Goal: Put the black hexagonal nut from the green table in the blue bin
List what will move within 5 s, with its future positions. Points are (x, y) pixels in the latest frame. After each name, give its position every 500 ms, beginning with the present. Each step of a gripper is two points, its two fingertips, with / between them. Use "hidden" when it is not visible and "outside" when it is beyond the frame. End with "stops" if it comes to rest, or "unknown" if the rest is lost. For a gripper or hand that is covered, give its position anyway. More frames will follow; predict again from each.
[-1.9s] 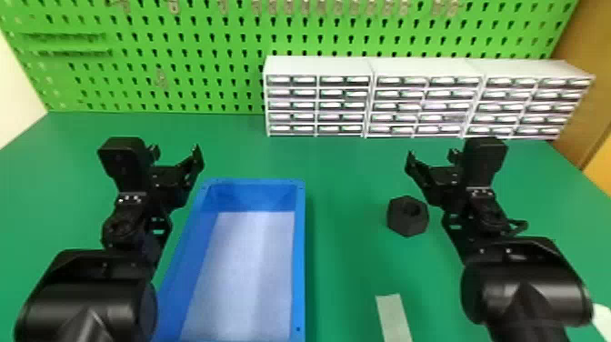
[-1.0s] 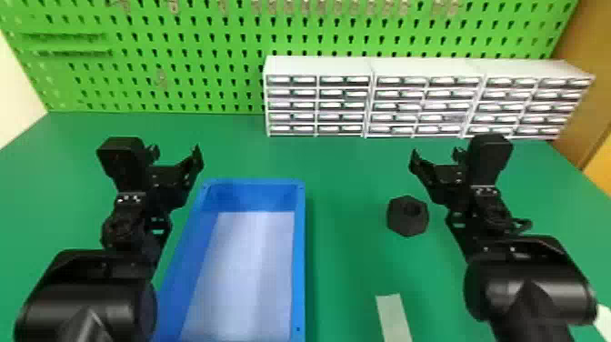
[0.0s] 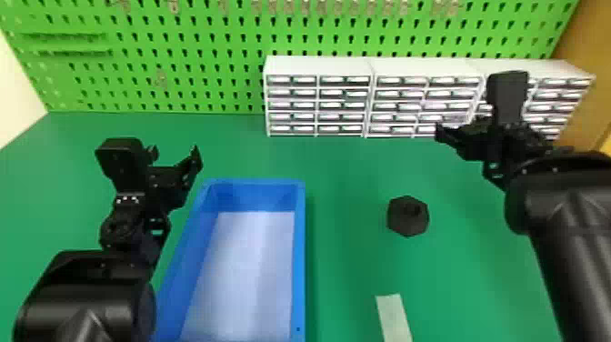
robot's right gripper: (438, 125)/(474, 119) (432, 130)/(464, 120) (422, 151)/(448, 138) (418, 172)/(441, 158) (412, 190)/(435, 176) (411, 201)/(434, 188) (409, 203)/(433, 190) (409, 206)/(434, 193) (407, 211)/(432, 199) (410, 211)/(424, 205) (412, 211)/(421, 206)

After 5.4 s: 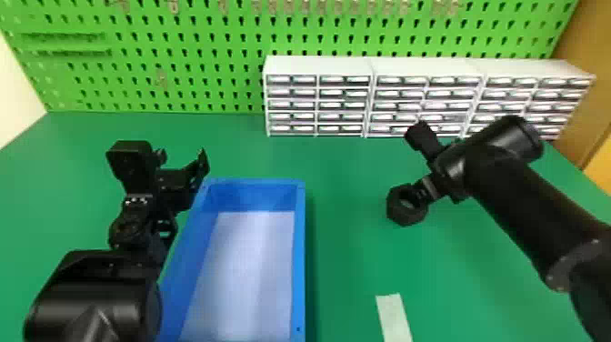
black hexagonal nut: (407, 204) (405, 176) (404, 147) (377, 121) (330, 114) (284, 130) (250, 161) (243, 194) (254, 211) (240, 230) (235, 246)
robot's right gripper: (414, 202)/(421, 198) (421, 179)/(429, 174) (418, 144)/(427, 139) (382, 112)/(390, 106) (333, 107)/(340, 99) (284, 120)/(290, 110) (250, 150)/(256, 139) (244, 191)/(250, 181) (259, 202)/(264, 192) (257, 210)/(271, 185) (258, 211)/(276, 180)

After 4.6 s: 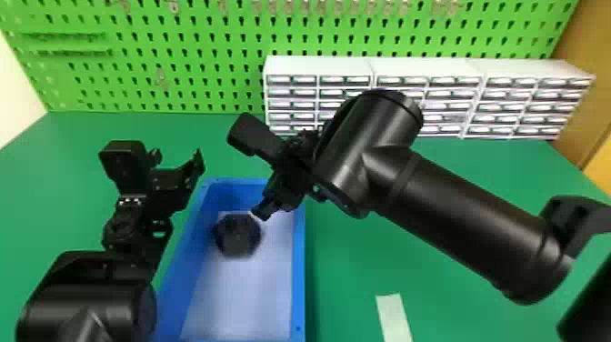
black hexagonal nut: (237, 235) (235, 248) stops
robot's right gripper: (257, 211)/(272, 184) (258, 210)/(276, 180) (259, 208)/(278, 178) (269, 175)/(292, 149) (289, 134)/(317, 115) (312, 108)/(343, 93) (339, 101)/(371, 90) (360, 108)/(393, 101) (378, 120)/(412, 116) (388, 136)/(423, 134) (397, 146)/(432, 145)

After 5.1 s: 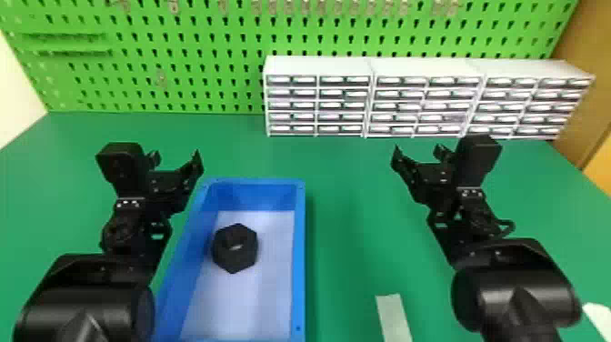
robot's left gripper: (158, 152)/(194, 151) (159, 151)/(195, 150) (159, 151)/(196, 150) (160, 151)/(196, 150) (161, 151)/(197, 151) (162, 150)/(198, 150) (165, 147)/(201, 147) stops

